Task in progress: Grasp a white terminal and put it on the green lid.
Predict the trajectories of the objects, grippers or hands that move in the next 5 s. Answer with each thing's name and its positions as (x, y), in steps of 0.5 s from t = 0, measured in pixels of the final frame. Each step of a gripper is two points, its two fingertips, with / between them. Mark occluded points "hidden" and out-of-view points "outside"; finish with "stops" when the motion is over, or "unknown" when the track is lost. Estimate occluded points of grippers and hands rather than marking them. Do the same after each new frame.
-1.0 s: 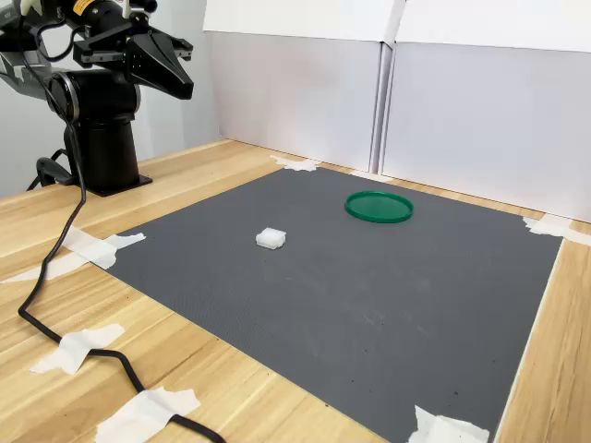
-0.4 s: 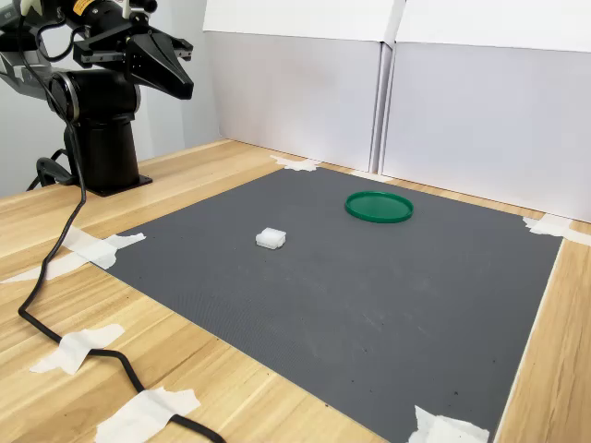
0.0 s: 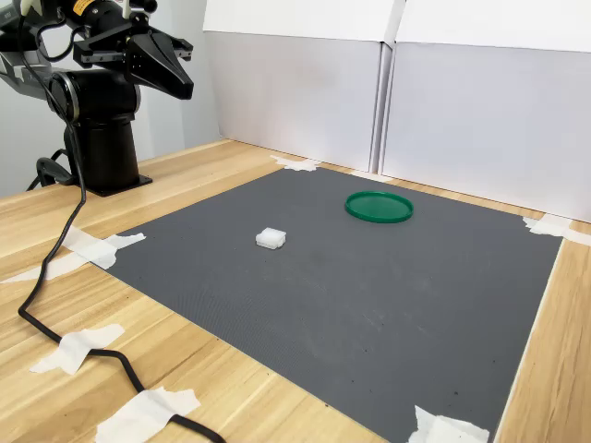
white terminal block: (271, 238) (271, 238) (271, 238) (271, 238) (271, 238) (271, 238) (271, 238) (271, 238) (271, 238) (271, 238) (293, 193)
gripper: (188, 96)/(188, 96) (198, 88)/(198, 88) (195, 117)/(195, 117) (208, 133)/(196, 138) (245, 130)/(234, 142) (252, 163)/(253, 182) (260, 188)/(264, 214) (264, 204)/(276, 227) (258, 221)/(269, 249) (261, 233)/(266, 248) (276, 205)/(282, 216)

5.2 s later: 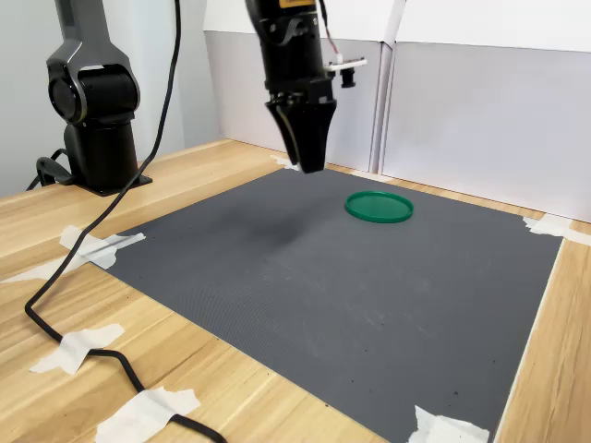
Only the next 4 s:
white terminal block: (307, 163) (356, 131) (363, 163) (371, 196) (376, 202) stops
gripper: (301, 163)/(312, 171) (346, 130)/(364, 136) (363, 175)/(380, 185) (362, 192)/(379, 203) (361, 187)/(386, 202) (381, 75)/(388, 73) outside (191, 36)/(191, 36) (174, 82)/(174, 82)

